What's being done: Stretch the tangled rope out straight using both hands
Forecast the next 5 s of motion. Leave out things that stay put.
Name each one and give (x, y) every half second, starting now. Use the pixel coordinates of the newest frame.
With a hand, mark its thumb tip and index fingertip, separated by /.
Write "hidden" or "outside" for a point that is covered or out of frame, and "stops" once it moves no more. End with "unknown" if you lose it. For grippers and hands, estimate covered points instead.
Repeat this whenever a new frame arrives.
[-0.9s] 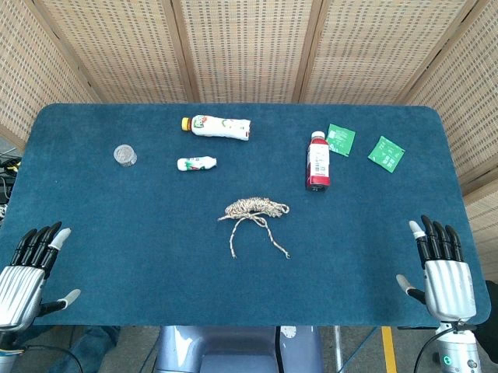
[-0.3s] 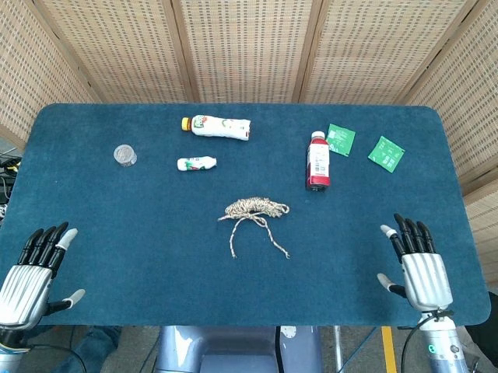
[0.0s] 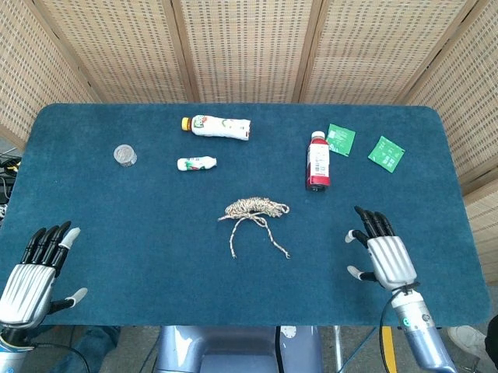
left robot hand: (86, 290)/(79, 229) (87, 287)/(81, 226) (90, 285)/(85, 225) (91, 285)/(87, 225) (91, 285)/(87, 225) (93, 285)/(89, 225) (93, 286)/(90, 226) (93, 286)/(91, 226) (105, 280)/(109, 222) (145, 267)/(159, 226) (209, 251)/(227, 237)
right robot hand: (349, 268)/(347, 239) (317, 260)/(313, 237) (291, 261)/(287, 242) (282, 259)/(279, 241) (289, 253)/(287, 237) (292, 250)/(290, 238) (290, 246)/(288, 241) (290, 247)/(289, 242) (291, 244)/(290, 239) (292, 240)/(290, 236) (292, 237)/(290, 233)

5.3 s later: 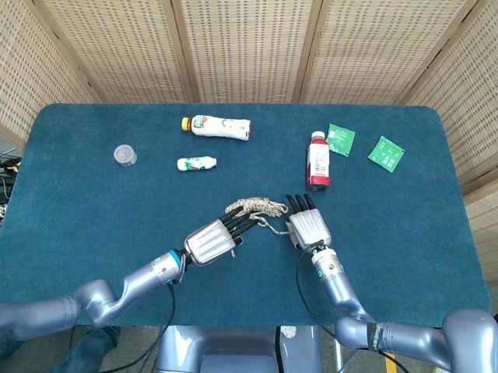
left robot hand: (230, 249)/(241, 242) (232, 251)/(240, 245) (236, 252)/(245, 249) (239, 253)/(247, 252) (239, 254)/(247, 252) (238, 253)/(245, 251) (228, 243)/(234, 241) (181, 215)/(186, 213) (141, 208)/(146, 206) (141, 207)/(146, 205) (123, 224)/(139, 174)
right robot hand: (291, 235)/(289, 231) (290, 235)/(289, 232) (291, 235)/(289, 232) (291, 236)/(289, 232) (290, 236)/(289, 232) (289, 235)/(287, 232) (293, 233)/(290, 229) (312, 221)/(310, 217) (341, 214)/(339, 210) (356, 212)/(355, 208) (359, 221)/(362, 173)

